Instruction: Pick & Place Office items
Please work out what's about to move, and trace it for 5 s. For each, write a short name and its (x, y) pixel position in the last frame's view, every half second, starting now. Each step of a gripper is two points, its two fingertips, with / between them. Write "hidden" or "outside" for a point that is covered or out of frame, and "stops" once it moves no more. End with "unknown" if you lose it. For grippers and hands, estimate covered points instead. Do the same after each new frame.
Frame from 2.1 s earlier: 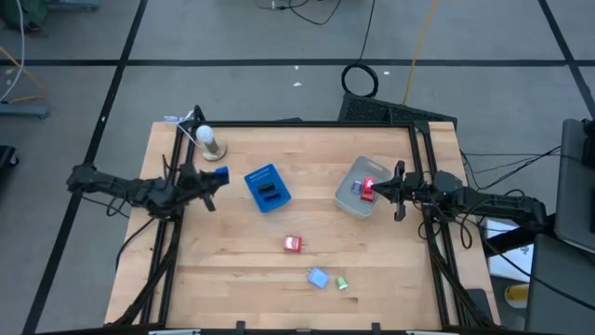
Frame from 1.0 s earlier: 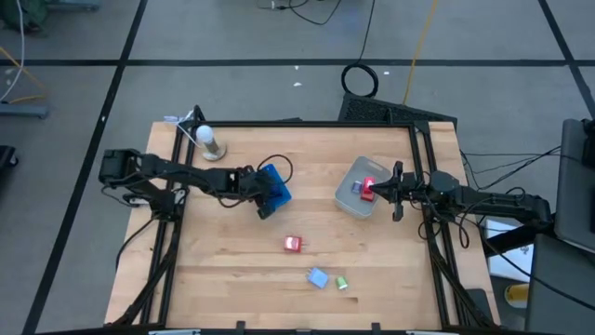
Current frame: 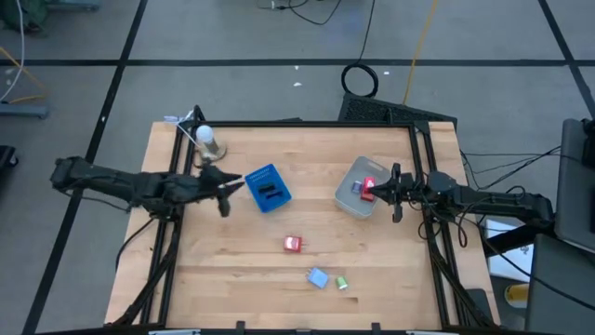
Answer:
red charger plug: (293, 244) (293, 244) (293, 244) (293, 244) (293, 244) (293, 244) (293, 244) (293, 244) (294, 246) (298, 244) (315, 228)
robot's left gripper: (244, 176)/(246, 182) (234, 181)/(234, 181) stops
robot's right gripper: (368, 191)/(368, 190) (368, 190)/(368, 190) (367, 190)/(367, 190) (346, 207)/(346, 205) (316, 244)/(311, 225) (297, 251)/(295, 227) (294, 251)/(294, 227) (294, 252)/(293, 229) (291, 255)/(289, 233) (290, 251)/(288, 238) (312, 232)/(310, 218)

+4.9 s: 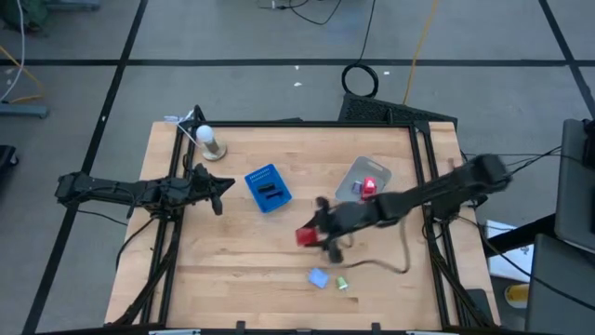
red charger plug: (306, 236) (353, 192) (361, 185) (347, 195) stops
robot's left gripper: (235, 180)/(235, 181) (235, 180)/(235, 181) (234, 180)/(235, 181) (235, 182)/(235, 183) (235, 182)/(235, 183) (234, 181)/(235, 182) (238, 194)/(238, 195) stops
robot's right gripper: (303, 243)/(300, 229) (353, 187)/(359, 177) (356, 188)/(361, 178) (350, 193)/(359, 177) (347, 191)/(352, 174) (357, 206)/(357, 203) (360, 211)/(360, 210) (359, 213)/(359, 213) (351, 225)/(351, 225) (353, 259)/(351, 256) (348, 290)/(340, 269)

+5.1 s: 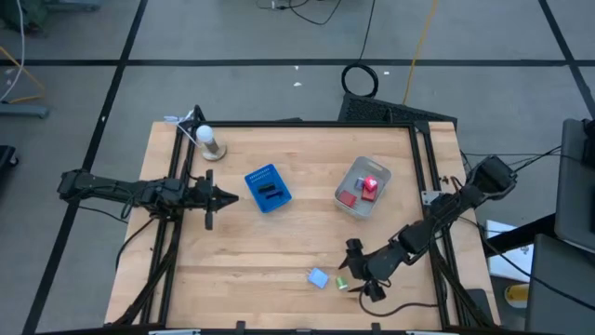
small green charger plug: (341, 283) (341, 283) (341, 283) (342, 285) (345, 267) (353, 234) (367, 201) (364, 191) (361, 191) (360, 195) (361, 200)
robot's right gripper: (347, 291)/(339, 270) (342, 294)/(335, 275) (342, 293)/(335, 277) (341, 292)/(336, 281) (337, 285)/(334, 275) (357, 234)/(355, 223) (372, 204)/(372, 195) (362, 193)/(364, 184) (356, 191)/(360, 184) (354, 196)/(360, 185) (352, 194)/(359, 180)

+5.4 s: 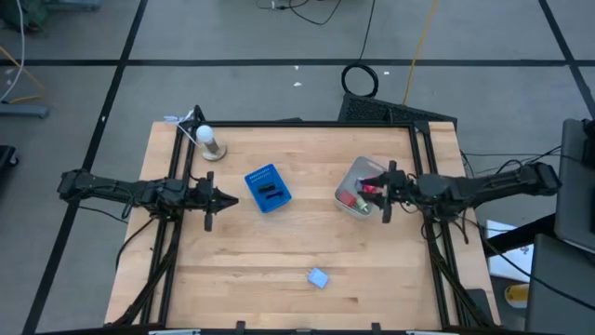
light blue charger plug: (318, 277) (318, 277) (318, 277) (318, 277) (318, 277) (318, 277) (318, 277) (321, 262) (321, 257) (314, 252) (304, 243)
robot's left gripper: (239, 200)/(239, 202) (239, 203)/(239, 204) (239, 209)/(239, 210) (266, 231)/(266, 232) (306, 269)/(304, 274) (321, 266)/(314, 284) (322, 271)/(315, 290) (321, 250)/(318, 265) (323, 250)/(319, 263) (325, 232)/(321, 247) (281, 199)/(280, 214)
robot's right gripper: (359, 189)/(361, 180) (375, 188)/(375, 187) (373, 192)/(373, 192) (375, 189)/(375, 189) (372, 193)/(372, 193) (372, 194)/(372, 194) (371, 194)/(371, 194) (372, 194)/(372, 194) (371, 194)/(371, 194) (369, 196)/(369, 196) (365, 199)/(365, 199)

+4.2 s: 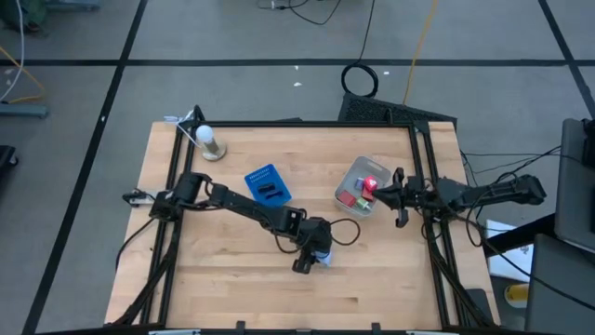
light blue charger plug: (321, 257) (310, 248) (300, 239) (289, 231) (304, 238) (314, 241) (318, 235) (333, 221) (347, 208) (358, 199) (366, 194)
robot's left gripper: (324, 249)/(320, 262) (309, 210)/(307, 225) (279, 207)/(278, 221) (290, 225)/(287, 238) (306, 235)/(302, 248) (316, 234)/(312, 247) (316, 232)/(313, 245) (310, 233)/(300, 255) (276, 219)/(273, 229) (244, 197)/(244, 197) (236, 196)/(236, 196)
robot's right gripper: (370, 195)/(370, 195) (367, 195)/(367, 195) (360, 204)/(360, 204) (336, 233)/(335, 220) (321, 246)/(321, 231) (318, 246)/(318, 234) (317, 245)/(317, 239) (325, 238)/(324, 231) (351, 210)/(352, 202) (366, 197)/(366, 190) (371, 196)/(371, 190)

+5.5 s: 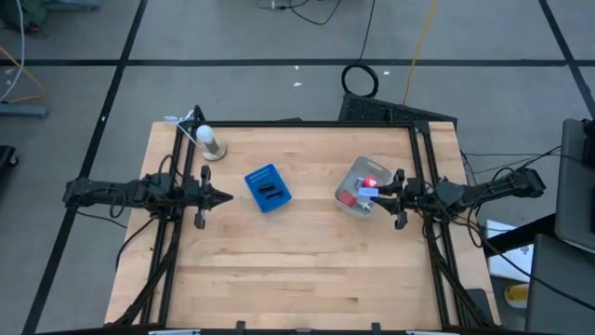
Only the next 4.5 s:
light blue charger plug: (367, 192) (367, 185) (367, 180) (365, 179) (360, 183) (355, 188) stops
robot's left gripper: (233, 197)/(233, 198) (234, 198)/(234, 199) (234, 198)/(234, 199) (234, 198)/(234, 199) (234, 198)/(234, 199) (233, 196)/(233, 198) (230, 191)/(230, 193) (230, 189)/(230, 191) (227, 177)/(227, 177) (235, 187)/(235, 187)
robot's right gripper: (373, 195)/(373, 188) (373, 195)/(373, 188) (370, 184)/(372, 178) (365, 178)/(369, 174) (360, 185)/(367, 178) (359, 183)/(366, 171) (368, 184)/(369, 179) (381, 181)/(381, 181) (377, 187)/(377, 187) (375, 189)/(375, 189)

